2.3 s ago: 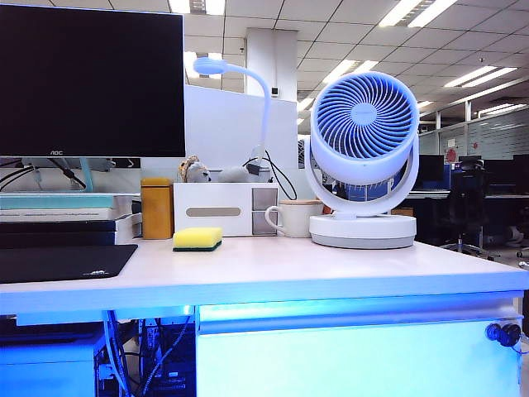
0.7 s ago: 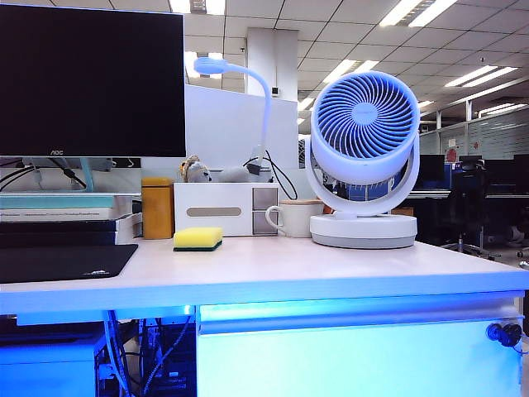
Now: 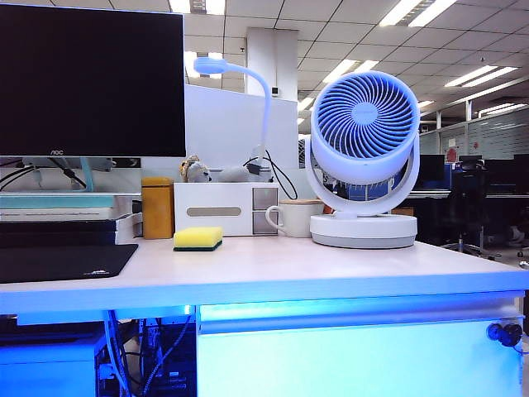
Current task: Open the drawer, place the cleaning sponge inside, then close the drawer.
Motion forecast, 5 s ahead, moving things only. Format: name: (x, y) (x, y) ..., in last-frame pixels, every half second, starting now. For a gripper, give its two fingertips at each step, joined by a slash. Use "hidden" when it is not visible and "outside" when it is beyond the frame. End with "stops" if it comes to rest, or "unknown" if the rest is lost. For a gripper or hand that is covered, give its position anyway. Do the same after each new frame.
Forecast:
robot's right gripper: outside outside (458, 70)/(458, 70) (451, 124)/(452, 124) (456, 172)/(456, 172) (434, 201)/(471, 258) (468, 218)/(508, 276) (469, 238)/(504, 295) (467, 248)/(501, 302) (468, 246)/(501, 298) (461, 246)/(490, 298)

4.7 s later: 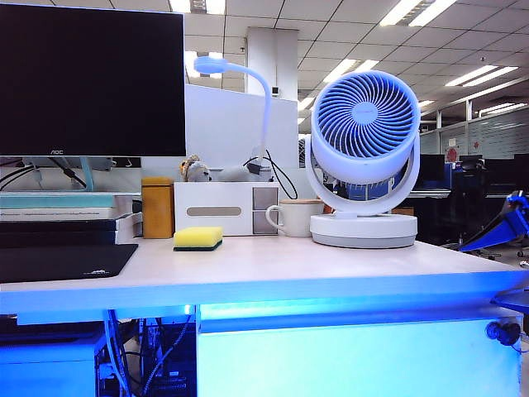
robot's right gripper: (464, 248)/(495, 299) (458, 243)/(486, 296) (455, 237)/(479, 291) (454, 233)/(475, 290) (454, 239)/(480, 293) (452, 235)/(475, 288) (451, 234)/(474, 288) (451, 233)/(473, 288) (451, 233)/(472, 287) (445, 210)/(459, 264) (446, 216)/(463, 270)

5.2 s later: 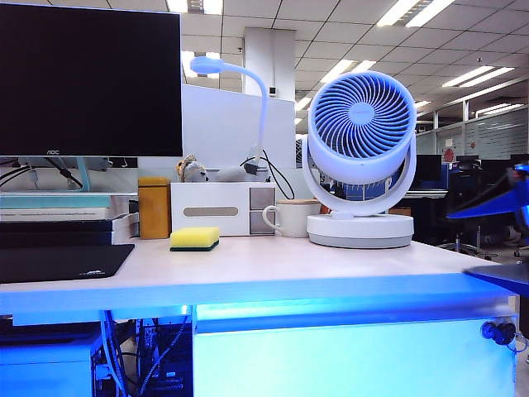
robot's right gripper: (454, 224)/(473, 278) (476, 265)/(507, 323) (471, 254)/(500, 308) (462, 240)/(487, 292) (454, 253)/(478, 303) (452, 246)/(470, 297) (453, 243)/(470, 297) (452, 223)/(463, 279) (465, 233)/(480, 289) (484, 240)/(500, 295) (488, 256)/(503, 312)

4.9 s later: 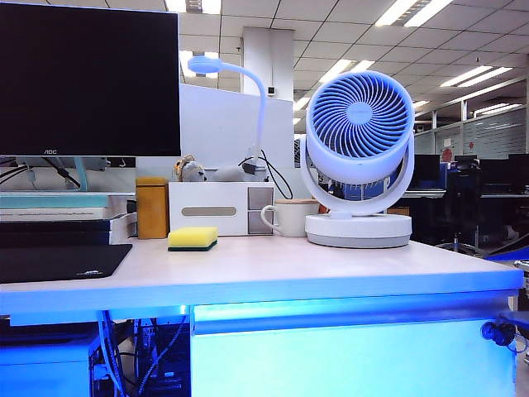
robot's right gripper: (488, 258)/(503, 315) (487, 247)/(501, 301) (485, 244)/(499, 296) (478, 247)/(493, 300) (478, 248)/(495, 299) (476, 242)/(490, 296) (477, 243)/(489, 300) (488, 243)/(499, 304) (490, 235)/(499, 298) (492, 224)/(501, 287) outside

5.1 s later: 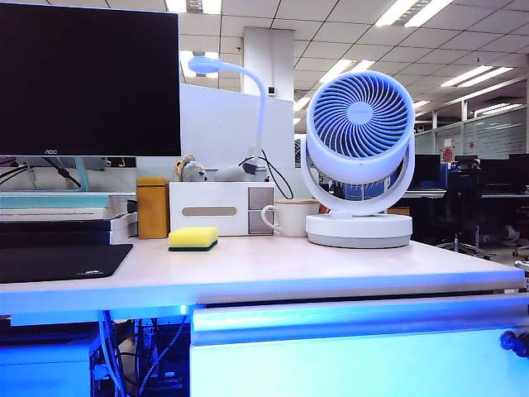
white desk drawer: (360, 354) (360, 354) (360, 354) (360, 354) (361, 356) (362, 358) (364, 361) (365, 365) (368, 370) stops
robot's right gripper: outside (521, 222)/outside (507, 234)/outside (496, 240)/(519, 293) (496, 236)/(516, 290) (501, 252)/(523, 307) (507, 256)/outside (526, 269)/outside outside outside (473, 102)/(481, 150)

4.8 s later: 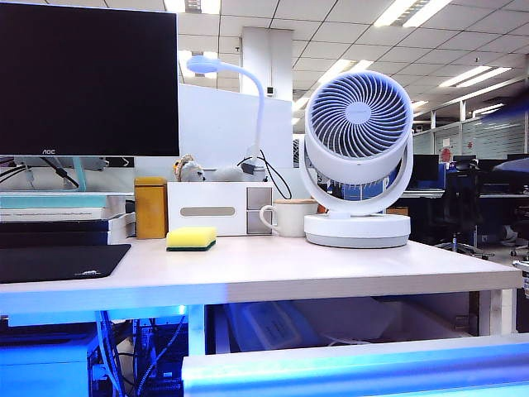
yellow and green sponge: (194, 239) (194, 239) (194, 239) (194, 239) (194, 239) (194, 239) (194, 239) (198, 239) (203, 238) (245, 202) (322, 205)
robot's left gripper: outside outside outside outside (116, 73)/(173, 73) (153, 148)/(204, 149) (169, 188)/(214, 190) (168, 230)/(214, 230) (194, 233)/(198, 233) (236, 195)/(239, 194) (274, 196)/(277, 193)
robot's right gripper: (483, 118)/(497, 165) (457, 105)/(467, 150) (339, 64)/(339, 64) (302, 33)/(302, 37) (326, 61)/(326, 61) (318, 17)/(318, 17) (321, 21)/(321, 21) (321, 21)/(321, 21) (321, 21)/(321, 21) (326, 27)/(326, 27) (337, 34)/(337, 35)

